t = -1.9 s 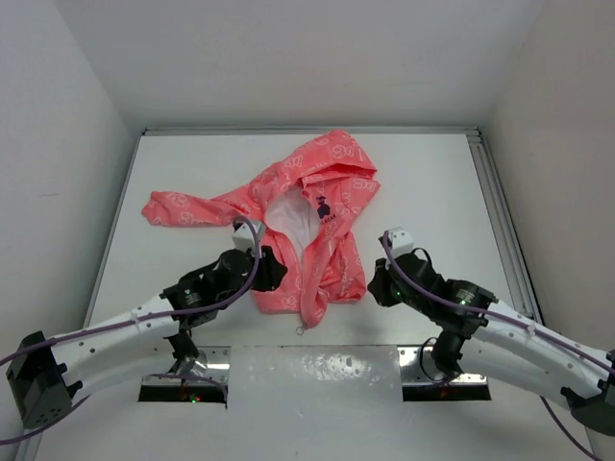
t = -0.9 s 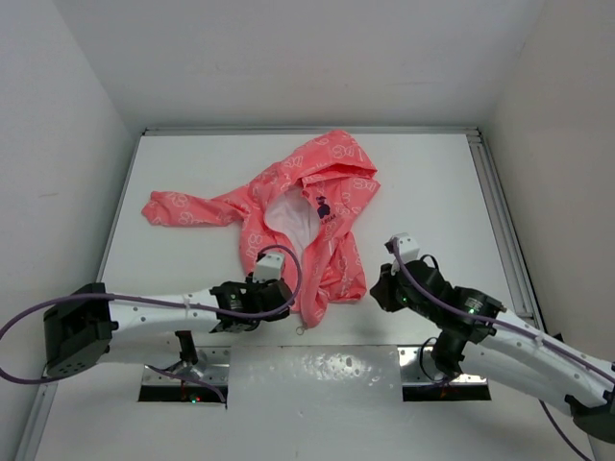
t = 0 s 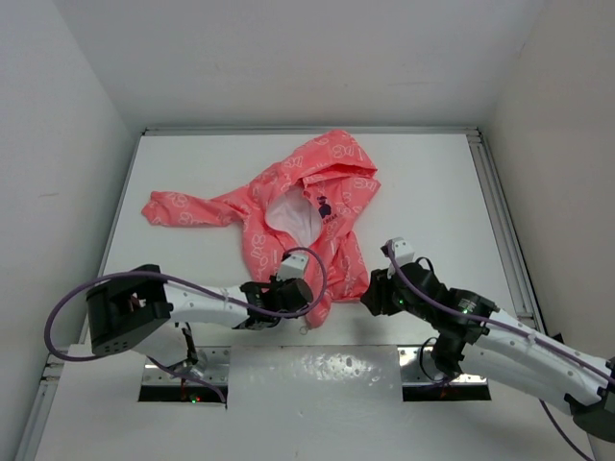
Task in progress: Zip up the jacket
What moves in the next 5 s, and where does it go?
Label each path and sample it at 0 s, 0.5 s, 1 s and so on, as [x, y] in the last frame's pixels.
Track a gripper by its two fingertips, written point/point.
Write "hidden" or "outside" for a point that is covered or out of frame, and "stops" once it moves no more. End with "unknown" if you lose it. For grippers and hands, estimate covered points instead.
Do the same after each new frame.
robot's left gripper: [291, 298]/[293, 299] [281, 292]/[281, 292] [271, 287]/[271, 287] [274, 282]/[274, 282] [276, 281]/[276, 281] [276, 287]/[279, 288] [285, 289]/[294, 291] [291, 285]/[297, 287] [292, 283]/[297, 284] [297, 284]/[297, 284] [293, 287]/[293, 287]
robot's right gripper: [361, 296]/[373, 292] [355, 295]/[355, 295] [300, 281]/[315, 281] [298, 280]/[309, 286] [294, 279]/[300, 284] [296, 278]/[296, 278] [294, 278]/[294, 278] [294, 279]/[294, 279] [295, 280]/[295, 280] [296, 280]/[296, 280] [294, 285]/[304, 289]

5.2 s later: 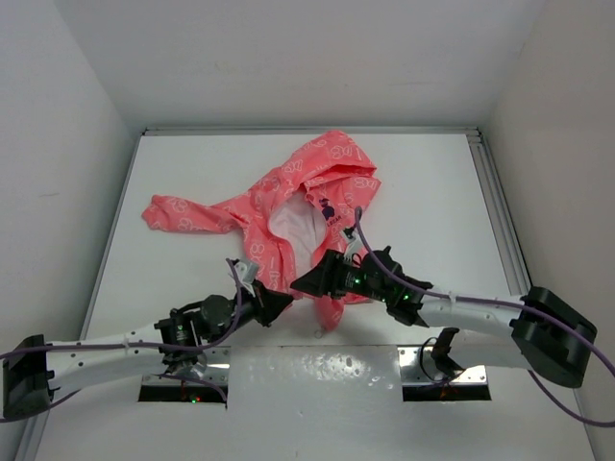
robot's right gripper: [293, 284]/[304, 285] [294, 293]/[301, 293] [293, 291]/[293, 291] [297, 291]/[297, 291] [296, 287]/[296, 287] [296, 285]/[296, 285] [297, 290]/[309, 290] [345, 308]/[345, 308] [340, 326]/[353, 325] [336, 320]/[344, 317] [335, 324]/[345, 318]

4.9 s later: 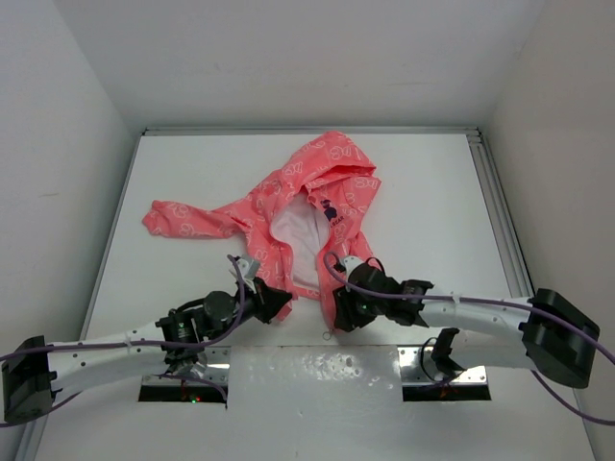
robot's left gripper: [289, 291]/[289, 291] [290, 291]/[290, 291] [290, 291]/[290, 291] [291, 288]/[291, 288] [297, 279]/[297, 279] [298, 276]/[298, 276] [298, 277]/[298, 277] [300, 279]/[300, 279] [302, 282]/[302, 282] [304, 285]/[304, 285] [300, 288]/[300, 288]
robot's right gripper: [336, 323]/[346, 318] [334, 325]/[344, 319] [338, 323]/[339, 322] [321, 309]/[321, 309] [316, 285]/[316, 285] [317, 282]/[317, 282] [318, 284]/[318, 284] stops

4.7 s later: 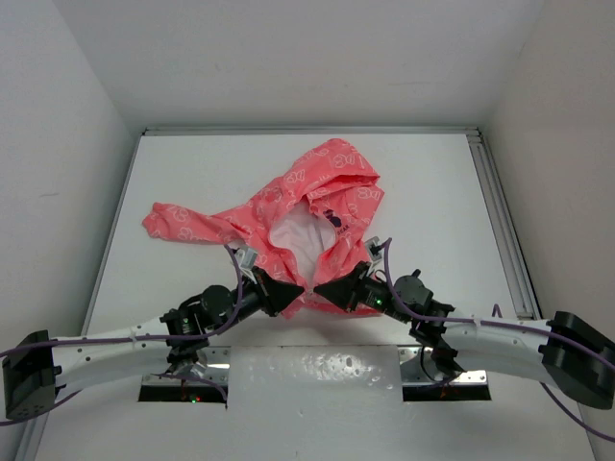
robot's left gripper: [302, 286]/[302, 286] [299, 289]/[299, 289] [298, 294]/[298, 294] [297, 292]/[297, 292] [293, 293]/[293, 293] [297, 297]/[297, 297] [299, 309]/[299, 309] [300, 319]/[300, 319] stops
robot's right gripper: [316, 286]/[316, 286] [313, 286]/[313, 286] [310, 286]/[310, 286] [304, 284]/[304, 284] [302, 280]/[302, 280] [305, 281]/[305, 281] [304, 284]/[310, 282] [324, 312]/[324, 312] [309, 341]/[319, 337] [306, 333]/[314, 330] [306, 330]/[311, 328]

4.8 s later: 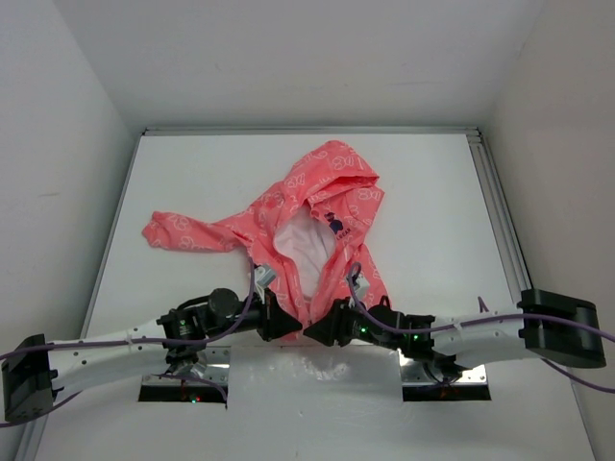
robot's left gripper: [301, 323]/[301, 323] [301, 324]/[301, 324] [300, 325]/[300, 325] [299, 323]/[299, 323] [295, 316]/[295, 316] [294, 313]/[294, 313] [297, 315]/[297, 315] [303, 329]/[303, 329] [299, 351]/[299, 351] [298, 350]/[298, 350] [289, 303]/[302, 310]
robot's right gripper: [306, 330]/[312, 328] [308, 331]/[311, 330] [305, 336]/[305, 336] [297, 330]/[297, 330] [295, 313]/[295, 313] [296, 308]/[296, 308] [298, 308]/[298, 308] [312, 316]/[312, 316] [323, 319]/[323, 319] [318, 355]/[322, 349] [340, 303]/[340, 303]

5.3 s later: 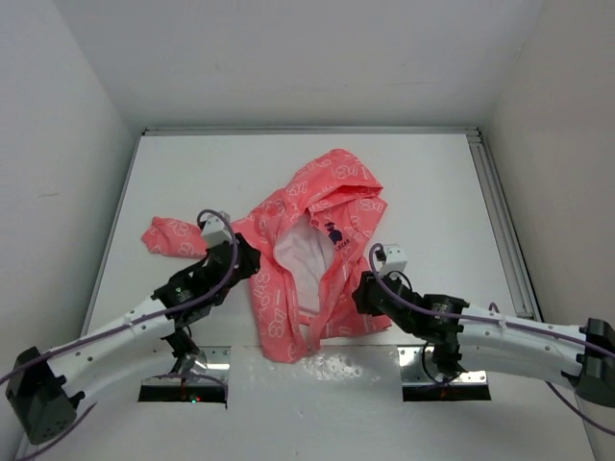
pink hooded jacket: [302, 247] [303, 246] [318, 237] [324, 233] stops
robot's left gripper: [250, 251]/[257, 250] [254, 257]/[256, 256] [298, 202]/[306, 201] [249, 242]/[250, 242] [247, 285]/[252, 277] [238, 287]/[245, 279] [198, 203]/[205, 198] [152, 189]/[156, 187] [152, 192]/[157, 190] [169, 197]/[175, 194] [170, 198]/[176, 195]
robot's right gripper: [355, 292]/[368, 290] [368, 296]/[382, 296] [344, 308]/[350, 308] [335, 283]/[335, 283] [327, 301]/[328, 301] [325, 296]/[325, 296] [247, 284]/[254, 275] [241, 294]/[248, 284] [241, 291]/[241, 290] [254, 288]/[260, 280] [259, 290]/[261, 288]

